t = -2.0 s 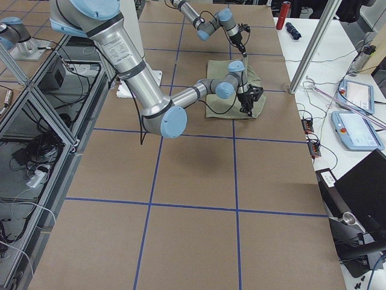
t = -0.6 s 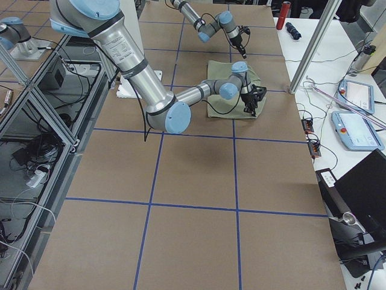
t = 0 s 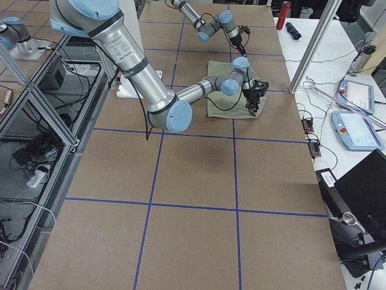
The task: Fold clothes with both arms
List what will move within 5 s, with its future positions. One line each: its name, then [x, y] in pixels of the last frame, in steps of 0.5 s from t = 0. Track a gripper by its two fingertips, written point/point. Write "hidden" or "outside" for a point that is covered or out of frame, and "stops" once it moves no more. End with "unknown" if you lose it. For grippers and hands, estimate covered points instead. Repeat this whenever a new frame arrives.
olive green shirt: [234, 90] [234, 90] [234, 90] [234, 90] [234, 90] [233, 90] [232, 90] [224, 93] [204, 99] [186, 104] [183, 104]
robot's left gripper: [245, 57]/[246, 58] [245, 56]/[246, 58] [244, 56]/[246, 58] [244, 56]/[246, 58] [244, 56]/[246, 58] [244, 56]/[246, 58] [245, 56]/[246, 57] [239, 54]/[240, 55] [227, 52]/[228, 52] [220, 53]/[222, 53] [216, 56]/[218, 56]
robot's right gripper: [257, 110]/[256, 112] [246, 108]/[244, 112] [223, 109]/[218, 116] [215, 111]/[210, 118] [213, 112]/[209, 118] [212, 114]/[209, 117] [210, 113]/[209, 114] [190, 108]/[190, 109] [160, 105]/[160, 105] [138, 104]/[138, 104] [131, 103]/[123, 108]

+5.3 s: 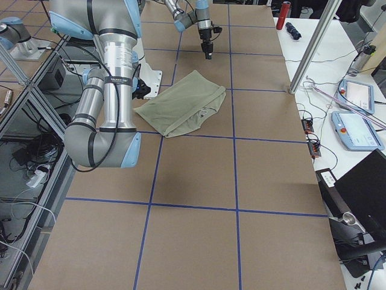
olive green shirt: [182, 105] [182, 105] [182, 105] [182, 105] [182, 105] [183, 104] [186, 102] [198, 97] [214, 90] [220, 87] [220, 88]
robot's left gripper: [208, 59]/[210, 60] [190, 67]/[193, 69] [188, 70]/[191, 72] [190, 70]/[193, 72] [192, 71]/[195, 73] [193, 72]/[195, 74] [199, 71]/[199, 72] [226, 62]/[226, 62] [251, 63]/[251, 64] [256, 65]/[257, 65] [240, 56]/[242, 57]
robot's right gripper: [142, 99]/[130, 107] [178, 95]/[167, 104] [196, 97]/[186, 107] [197, 98]/[187, 108] [197, 99]/[187, 109] [197, 100]/[187, 110] [197, 100]/[187, 110] [197, 100]/[187, 110] [198, 100]/[188, 110] [200, 94]/[191, 104] [202, 90]/[195, 101]

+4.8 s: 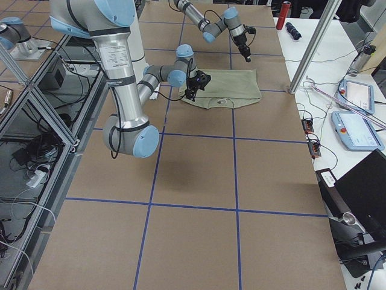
robot's left gripper: [249, 61]/[250, 62] [238, 55]/[239, 55] [236, 55]/[238, 55] [236, 55]/[237, 55] [236, 55]/[237, 55] [236, 55]/[237, 55] [236, 54]/[237, 54] [233, 52]/[234, 52] stops
robot's right gripper: [203, 91]/[194, 101] [198, 90]/[195, 100] [192, 92]/[193, 101] [188, 93]/[190, 101] [186, 95]/[188, 103] [187, 105]/[190, 113] [189, 103]/[192, 111] [198, 90]/[201, 98] [201, 93]/[204, 101] [204, 104]/[207, 111] [203, 111]/[208, 118]

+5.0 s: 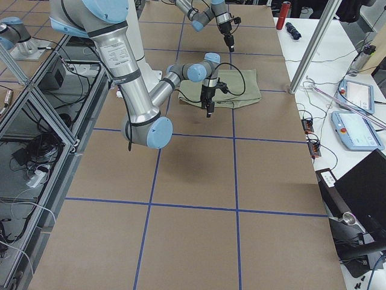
robot's right gripper: [203, 110]/[208, 118] [219, 99]/[224, 107] [235, 94]/[240, 101] [240, 97]/[245, 104] [247, 104]/[252, 110] [247, 99]/[252, 107] [226, 92]/[224, 102] [204, 90]/[197, 100] [191, 92]/[182, 101] [186, 93]/[177, 102] [184, 96]/[180, 101]

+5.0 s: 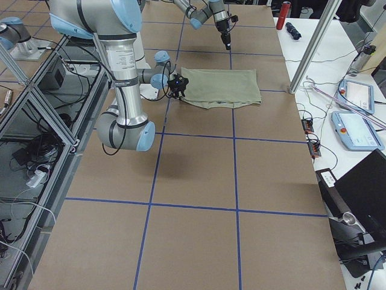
robot's left gripper: [229, 50]/[230, 50] [228, 49]/[230, 49] [229, 49]/[230, 49] [229, 49]/[230, 49] [223, 48]/[225, 48] [201, 56]/[204, 56] [185, 66]/[188, 66] [182, 68]/[185, 69] [181, 69]/[184, 70] stops

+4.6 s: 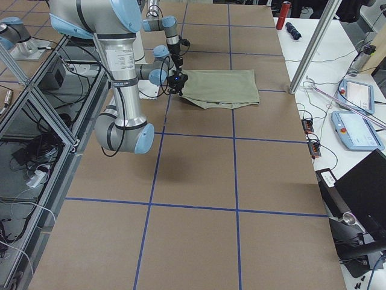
robot's left gripper: [179, 70]/[181, 71] [182, 70]/[182, 70] [178, 67]/[179, 67] [169, 60]/[169, 60] [188, 51]/[188, 51] [214, 54]/[214, 54] [222, 60]/[222, 60] [228, 62]/[229, 62] [240, 65]/[242, 66] [249, 59]/[251, 60] [243, 46]/[244, 47]
robot's right gripper: [182, 95]/[181, 96] [182, 95]/[181, 96] [178, 94]/[177, 94] [171, 85]/[170, 85] [186, 82]/[186, 82] [212, 85]/[211, 86] [226, 91]/[225, 91] [231, 92]/[230, 93] [241, 102]/[241, 103] [260, 107]/[254, 116] [260, 123]/[255, 137]

